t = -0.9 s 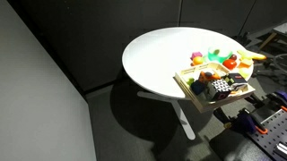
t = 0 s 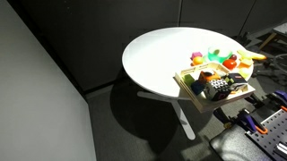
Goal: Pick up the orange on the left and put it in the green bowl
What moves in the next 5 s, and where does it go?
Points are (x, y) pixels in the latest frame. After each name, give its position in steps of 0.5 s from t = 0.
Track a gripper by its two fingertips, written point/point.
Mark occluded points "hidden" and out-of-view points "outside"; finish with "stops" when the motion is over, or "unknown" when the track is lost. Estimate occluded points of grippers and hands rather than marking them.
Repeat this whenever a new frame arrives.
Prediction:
gripper: outside outside (222, 6)/(207, 8) (216, 14)/(203, 19) (215, 25)/(202, 30) (214, 31)/(202, 36) (214, 32)/(202, 37) (211, 41)/(199, 45) (206, 47)/(195, 52) (204, 52)/(194, 56) (204, 56)/(194, 60)

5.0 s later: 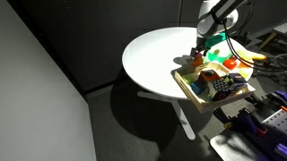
orange: (198, 61) (198, 61) (200, 56) (208, 50) (217, 47) (223, 53) stops
gripper: (204, 56)/(194, 60) (203, 59)/(195, 63) (206, 54)/(198, 58) (214, 47)/(205, 51) (223, 45)/(213, 48) (226, 42)/(214, 46) (226, 37)/(214, 41) (232, 31)/(219, 35) (243, 27)/(229, 32) (252, 23)/(238, 29) (252, 20)/(239, 26)

